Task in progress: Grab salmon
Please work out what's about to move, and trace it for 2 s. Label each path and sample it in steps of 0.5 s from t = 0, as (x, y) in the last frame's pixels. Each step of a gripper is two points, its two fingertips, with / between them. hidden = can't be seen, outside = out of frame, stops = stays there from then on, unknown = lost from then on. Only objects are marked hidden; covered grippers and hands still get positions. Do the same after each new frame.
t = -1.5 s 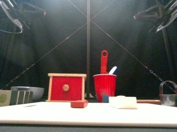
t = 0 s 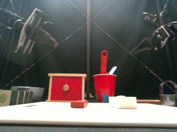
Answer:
left gripper: (56, 46)/(58, 45) (51, 55)/(53, 54) (46, 63)/(48, 63) (48, 71)/(54, 70) (57, 87)/(83, 83)
right gripper: (131, 54)/(130, 53) (133, 57)/(132, 56) (135, 60)/(133, 59) (136, 62)/(134, 60) (136, 62)/(135, 61)

